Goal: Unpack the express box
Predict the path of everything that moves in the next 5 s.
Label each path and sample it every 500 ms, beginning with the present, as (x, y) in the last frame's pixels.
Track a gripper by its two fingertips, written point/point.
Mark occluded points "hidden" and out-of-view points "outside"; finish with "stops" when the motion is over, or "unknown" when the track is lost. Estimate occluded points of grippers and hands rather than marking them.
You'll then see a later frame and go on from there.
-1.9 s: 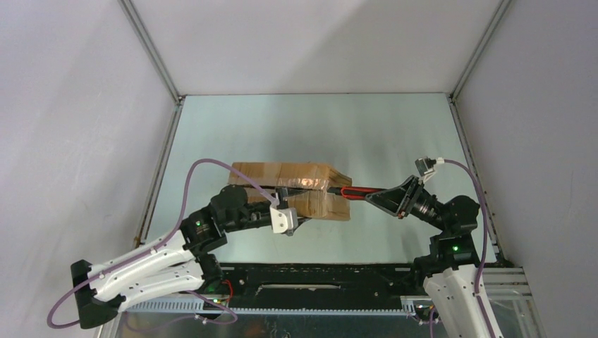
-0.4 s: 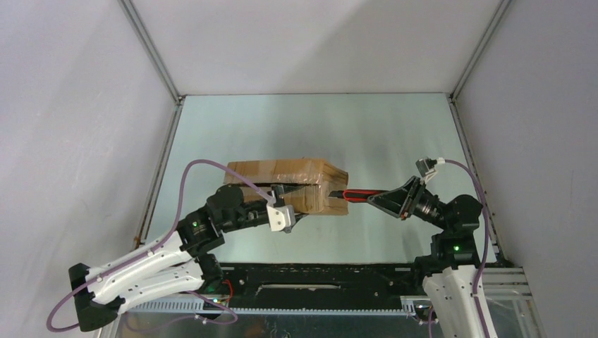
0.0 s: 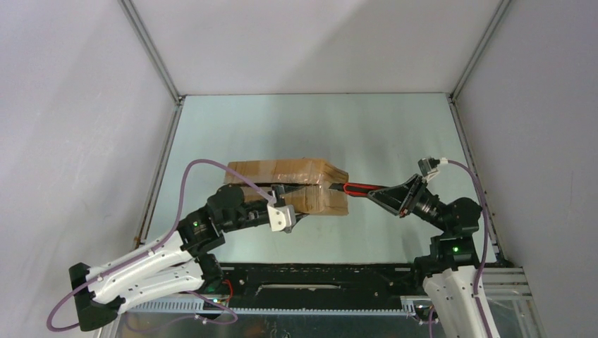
brown cardboard box: (288, 187) (288, 187) (288, 187) (288, 187) (288, 187) (287, 185) (285, 184) (269, 196) stops
red and black utility knife: (361, 190) (356, 190) (355, 191) (355, 192) (353, 192) (351, 190) (348, 188) (347, 197) (355, 196) (357, 197) (341, 203)
robot's left gripper: (304, 189)/(309, 211) (305, 189)/(309, 210) (305, 189)/(309, 210) (305, 189)/(309, 210) (305, 189)/(309, 210) (307, 187)/(311, 208) (310, 186)/(314, 205) (318, 194)/(320, 205) (257, 161)/(287, 172) (228, 200)/(254, 186) (218, 211)/(240, 192)
robot's right gripper: (368, 192)/(368, 193) (364, 192)/(363, 193) (362, 193)/(361, 194) (364, 192)/(363, 193) (360, 194)/(359, 195) (357, 193)/(356, 194) (353, 189)/(353, 190) (351, 199)/(352, 200) (360, 204)/(362, 204) (356, 198)/(360, 196) (339, 204)/(343, 202)

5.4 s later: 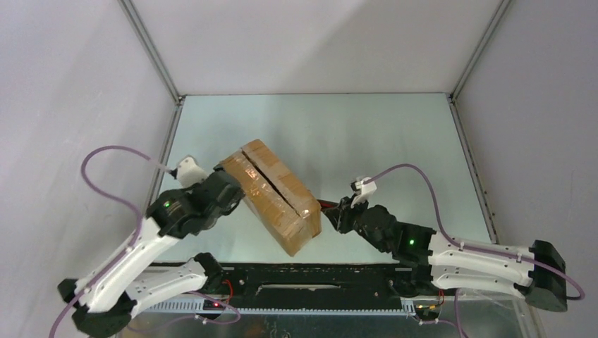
brown cardboard box: (271, 197) (258, 196) (251, 198) (250, 199) (249, 200) stops
red and black utility knife: (330, 207) (315, 209) (307, 208) (305, 213) (292, 239) (282, 254) (281, 256) (279, 256) (276, 256) (276, 254) (276, 251)
robot's left gripper: (212, 207)/(237, 188) (233, 211)/(256, 194) (231, 215)/(251, 196) (233, 212)/(250, 197) (231, 213)/(249, 199) (230, 215)/(248, 203) stops
robot's right gripper: (325, 209)/(330, 207) (308, 211)/(313, 209) (304, 208)/(309, 205) (312, 206)/(316, 202) (295, 248)/(298, 241) (288, 258)/(289, 254) (288, 263)/(289, 260) (285, 259)/(285, 257) (283, 262)/(283, 260) (283, 261)/(283, 258) (278, 253)/(278, 251)

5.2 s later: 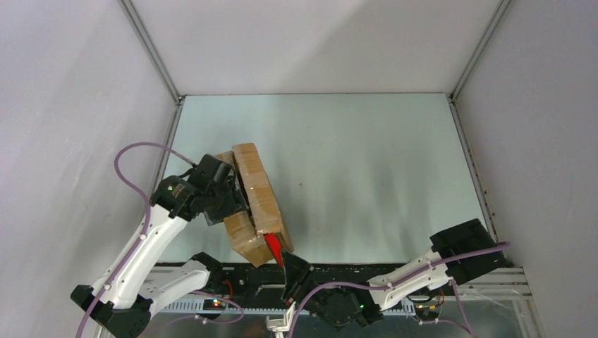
brown cardboard box: (249, 204) (250, 204) (251, 204) (253, 204) (254, 203) (258, 201) (260, 198) stops
red and black utility knife: (276, 249) (279, 239) (285, 230) (302, 231) (304, 239) (298, 237) (299, 235) (295, 233) stops
robot's left gripper: (227, 217)/(246, 208) (225, 216)/(252, 202) (226, 217)/(252, 203) (232, 225)/(258, 212) (239, 228)/(257, 217) (243, 225)/(260, 212) (244, 223)/(261, 210) stops
robot's right gripper: (281, 252)/(281, 249) (284, 250)/(285, 247) (289, 231)/(294, 226) (308, 236)/(312, 232) (307, 242)/(311, 241) (304, 240)/(306, 240) (305, 238)/(308, 239) (301, 237)/(303, 237) (297, 236)/(299, 237) stops

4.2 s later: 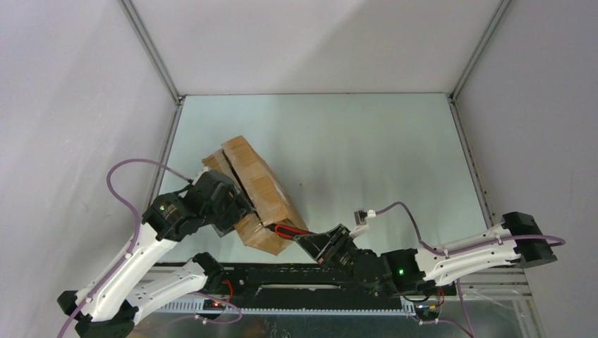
robot's right gripper: (296, 236)/(299, 237) (296, 235)/(299, 236) (300, 232)/(303, 233) (302, 230)/(305, 230) (300, 230)/(302, 230) (304, 234)/(306, 234) (303, 235)/(305, 235) (301, 237)/(304, 237) (300, 245)/(303, 244) (309, 241)/(311, 240) (307, 235)/(309, 235)

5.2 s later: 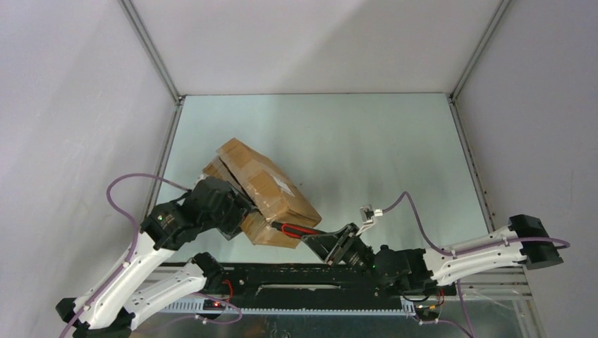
red and black utility knife: (299, 232) (291, 232) (289, 235) (286, 235) (288, 238) (302, 233) (313, 219) (325, 204) (329, 200) (328, 190) hidden
robot's left gripper: (248, 223)/(260, 207) (244, 223)/(256, 207) (244, 224)/(257, 208) (241, 224)/(256, 209) (243, 225)/(258, 210) (238, 220)/(255, 207) (233, 216)/(255, 206) (231, 203)/(259, 194) (214, 193)/(243, 181) (216, 186)/(243, 174) (214, 181)/(238, 166)
robot's right gripper: (304, 235)/(306, 234) (295, 235)/(298, 235) (296, 237)/(299, 237) (289, 239)/(291, 239) (293, 240)/(295, 240) (312, 237)/(314, 236) (338, 193)/(341, 194) (329, 193)/(333, 194) (325, 192)/(349, 193) (309, 173)/(336, 168) (248, 187)/(276, 168)

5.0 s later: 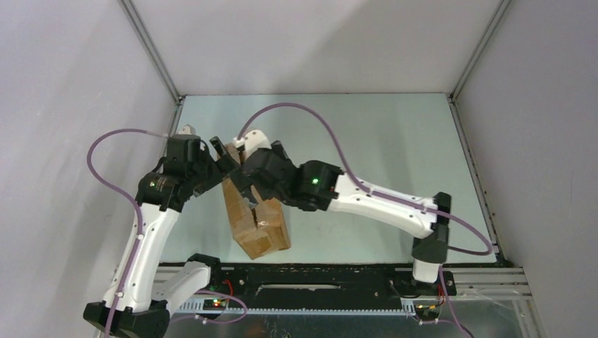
robot's left gripper: (214, 181)/(238, 166) (214, 184)/(237, 167) (218, 181)/(241, 165) (226, 185)/(247, 168) (231, 185)/(253, 168) (226, 189)/(244, 177) stops
robot's right gripper: (247, 188)/(275, 168) (252, 192)/(271, 175) (266, 183)/(267, 183) (264, 184)/(264, 183) (261, 182)/(262, 181) (251, 192)/(270, 177) (255, 194)/(271, 180) (263, 182)/(269, 177) (273, 178)/(279, 174) (288, 178)/(295, 173) (287, 177)/(298, 173)

